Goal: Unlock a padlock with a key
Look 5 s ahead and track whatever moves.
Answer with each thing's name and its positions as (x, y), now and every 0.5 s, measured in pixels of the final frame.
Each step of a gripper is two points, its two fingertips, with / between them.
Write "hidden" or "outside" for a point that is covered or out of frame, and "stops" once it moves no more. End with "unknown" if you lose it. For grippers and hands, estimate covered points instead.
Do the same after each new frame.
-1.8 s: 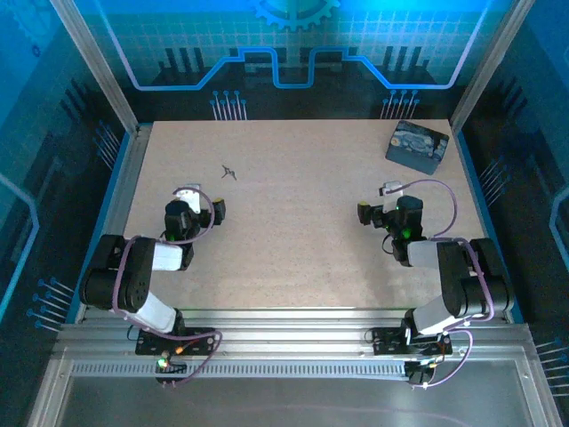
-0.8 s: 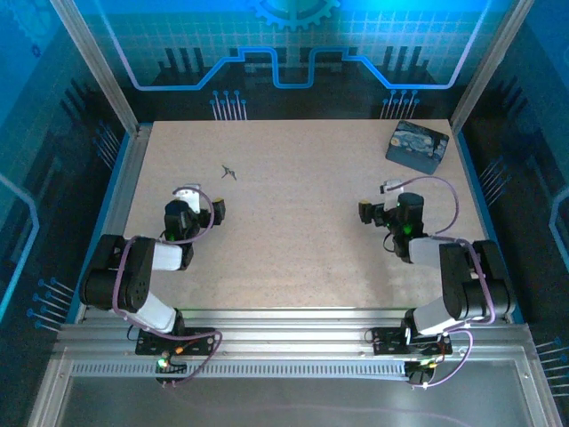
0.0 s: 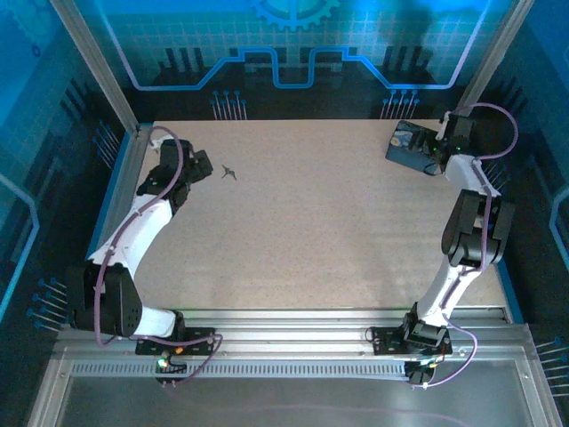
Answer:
blue painted tin box: (417, 147) (417, 147) (402, 146) (359, 165) (315, 186) (300, 193) (300, 193) (299, 194) (294, 192) (289, 190) (284, 189)
robot's left gripper: (168, 172)/(195, 154) (178, 184)/(208, 169) (178, 181)/(209, 167) (187, 181)/(218, 167) (218, 197)/(247, 185) (255, 218)/(282, 206) (273, 207)/(299, 193) (271, 190)/(295, 173) (282, 169)/(304, 152) (258, 162)/(278, 143) (219, 169)/(231, 158)
robot's right gripper: (422, 141)/(448, 152) (431, 146)/(450, 157) (419, 148)/(432, 155) (374, 164)/(388, 168) (325, 194)/(340, 193) (329, 182)/(350, 181) (315, 168)/(333, 168) (312, 191)/(327, 191) (274, 217)/(292, 215) (267, 209)/(285, 207) (275, 213)/(290, 209)

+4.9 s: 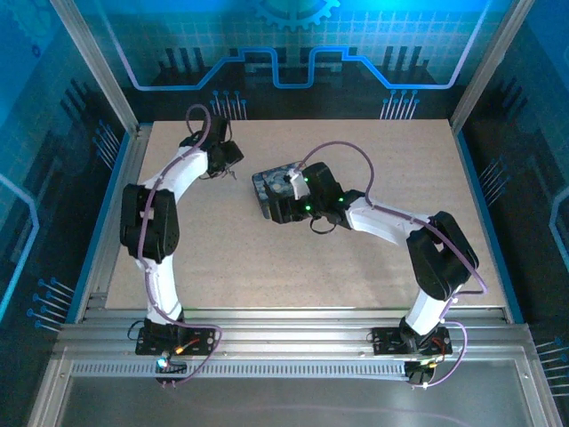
small keys on a ring: (229, 173) (229, 173) (229, 173) (229, 173) (229, 173) (229, 173) (229, 173) (229, 173) (229, 174) (229, 187) (237, 209)
robot's left gripper: (219, 165)/(233, 152) (222, 165)/(232, 157) (221, 170)/(228, 164) (223, 169)/(230, 165) (224, 169)/(229, 167) (206, 165)/(220, 160) (215, 163)/(230, 159) (223, 169)/(232, 168) (227, 170)/(230, 170) (224, 180)/(224, 180) (236, 210)/(236, 210)
robot's right gripper: (274, 210)/(288, 206) (278, 220)/(292, 217) (277, 220)/(291, 217) (277, 220)/(291, 217) (279, 219)/(292, 215) (280, 216)/(293, 212) (279, 218)/(293, 214) (279, 219)/(293, 214) (279, 219)/(293, 215) (278, 220)/(292, 216) (285, 226)/(298, 222)

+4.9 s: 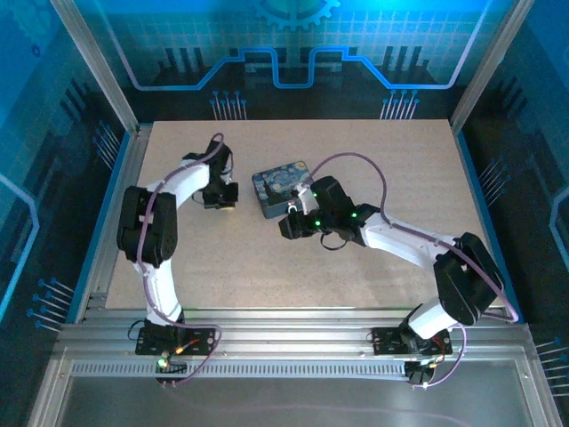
small keys on a ring: (229, 206) (269, 222) (308, 239) (341, 253) (341, 254) (341, 254) (341, 254) (341, 256) (339, 254) (331, 244) (328, 246)
robot's left gripper: (229, 204)/(229, 204) (262, 240)/(262, 240) (321, 241)/(322, 241) (314, 245)/(334, 247) (271, 245)/(291, 243) (266, 241)/(286, 238) (265, 239)/(285, 237) (264, 240)/(284, 238) (285, 244)/(300, 240) (297, 245)/(308, 239) (284, 240)/(296, 234)
robot's right gripper: (283, 224)/(296, 220) (310, 235)/(324, 233) (355, 228)/(369, 232) (367, 232)/(381, 237) (335, 254)/(348, 255) (336, 248)/(346, 248) (334, 244)/(343, 244) (341, 244)/(342, 244) (341, 245)/(341, 245) (332, 237)/(332, 237) (342, 244)/(348, 246)

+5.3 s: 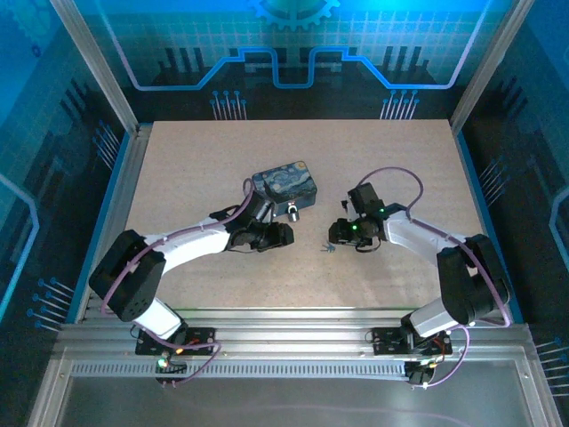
small keys on a ring: (328, 247) (328, 247) (330, 248) (330, 254) (319, 248) (309, 242) (303, 238) (301, 235) (300, 232) (300, 229) (299, 227)
robot's left gripper: (279, 241)/(292, 235) (276, 241)/(289, 235) (273, 238)/(286, 232) (271, 238)/(284, 233) (274, 227)/(287, 223) (292, 224)/(301, 222) (295, 224)/(301, 223) (298, 223)/(298, 223) (299, 219)/(299, 219) (297, 214)/(297, 214) (297, 215)/(297, 215)
robot's right gripper: (336, 237)/(347, 239) (331, 246)/(342, 247) (336, 246)/(340, 246) (335, 247)/(336, 247) (322, 240)/(322, 240) (307, 235)/(307, 235) (302, 233)/(302, 233) (301, 232)/(301, 232) (305, 227)/(313, 222) (306, 237)/(313, 228) (303, 226)/(309, 218)

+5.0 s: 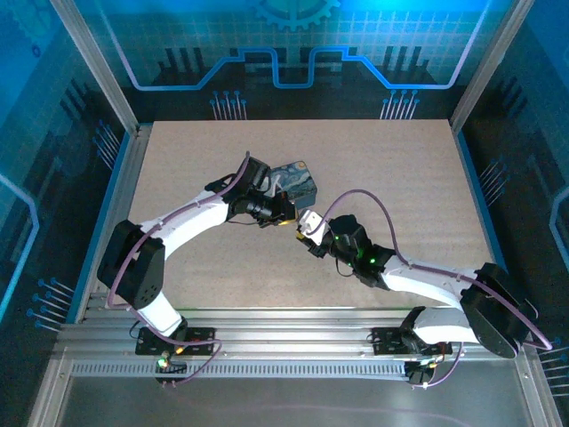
robot's left gripper: (297, 215)/(297, 215) (296, 213)/(296, 213) (296, 213)/(296, 213) (297, 210)/(297, 210) (297, 210)/(298, 209) (277, 206)/(287, 198) (286, 211)/(294, 207) (292, 217)/(298, 214) (296, 215)/(299, 214) (298, 213)/(298, 213) (299, 209)/(299, 209)
robot's right gripper: (302, 226)/(309, 218) (302, 230)/(311, 219) (300, 229)/(310, 218) (304, 221)/(307, 218) (306, 220)/(306, 219) (307, 225)/(307, 225) (300, 232)/(300, 232) (299, 229)/(299, 229) (298, 228)/(298, 228) (297, 228)/(298, 228) (303, 221)/(308, 219)

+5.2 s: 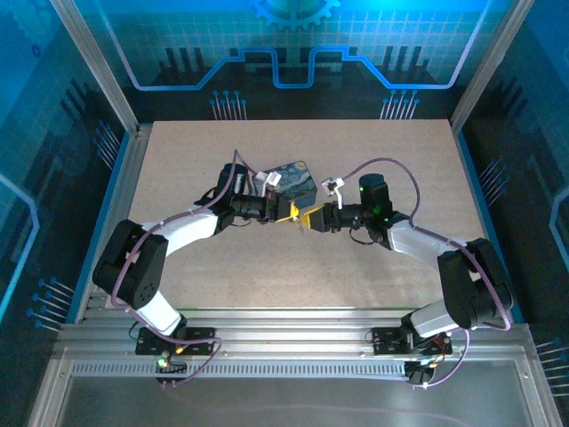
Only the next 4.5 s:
small keys on a ring: (300, 224) (297, 223) (294, 221) (294, 220) (295, 220) (295, 221) (308, 220) (323, 219) (333, 220) (333, 223)
robot's left gripper: (299, 209)/(299, 209) (298, 207)/(298, 207) (298, 205)/(298, 205) (298, 204)/(298, 204) (297, 206)/(297, 206) (297, 205)/(297, 205) (285, 206)/(295, 197) (284, 216)/(301, 206) (286, 212)/(304, 204) (289, 213)/(299, 208)
robot's right gripper: (303, 217)/(306, 215) (300, 219)/(303, 219) (297, 220)/(298, 219) (297, 219)/(299, 219) (298, 219)/(299, 219) (298, 217)/(298, 217) (302, 223)/(302, 223) (324, 222)/(324, 222) (337, 219)/(337, 219) (338, 223)/(338, 223)

